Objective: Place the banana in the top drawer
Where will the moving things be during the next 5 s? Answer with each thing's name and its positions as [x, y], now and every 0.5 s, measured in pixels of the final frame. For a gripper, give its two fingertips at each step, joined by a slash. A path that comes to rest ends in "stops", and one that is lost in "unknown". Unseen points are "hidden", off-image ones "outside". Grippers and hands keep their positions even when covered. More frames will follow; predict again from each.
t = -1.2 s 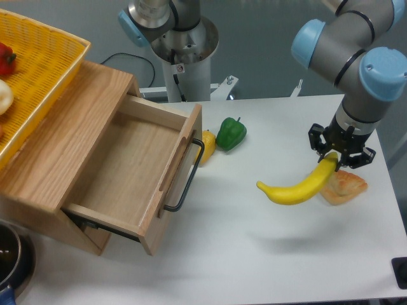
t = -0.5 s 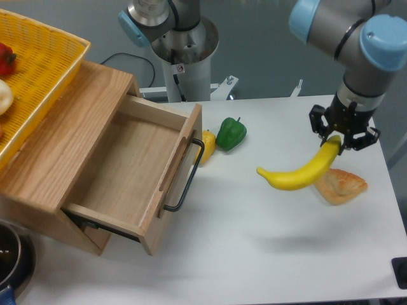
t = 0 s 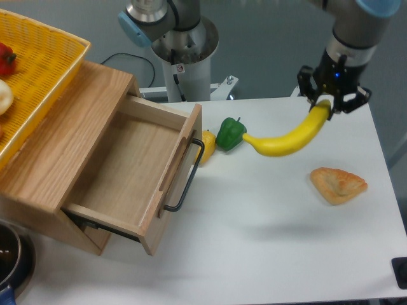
yellow banana: [293, 135] [259, 114] [220, 104] [174, 109] [148, 122] [145, 131] [144, 141] [143, 151] [142, 161] [140, 167] [138, 171]
gripper: [324, 115]/[317, 112] [293, 90]/[286, 87] [248, 71]/[241, 69] [203, 79]/[195, 77] [174, 90]/[166, 88] [170, 97]/[161, 96] [171, 103]/[163, 102] [166, 114]/[157, 113] [165, 123]/[156, 123] [162, 130]/[151, 129] [163, 132]/[147, 132]

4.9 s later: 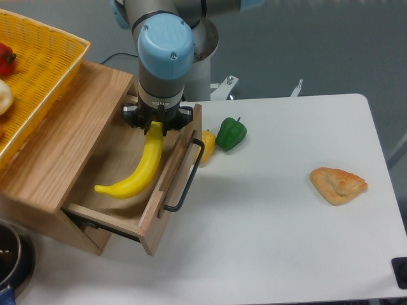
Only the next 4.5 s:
gripper: [163, 132]/[148, 131] [163, 134]/[145, 133] [164, 135]/[141, 134] [165, 134]/[140, 133] [164, 131]/[139, 130] [165, 125]/[139, 124] [183, 120]/[155, 117] [231, 140]/[193, 136] [274, 163]/[233, 153] [283, 189]/[247, 173]

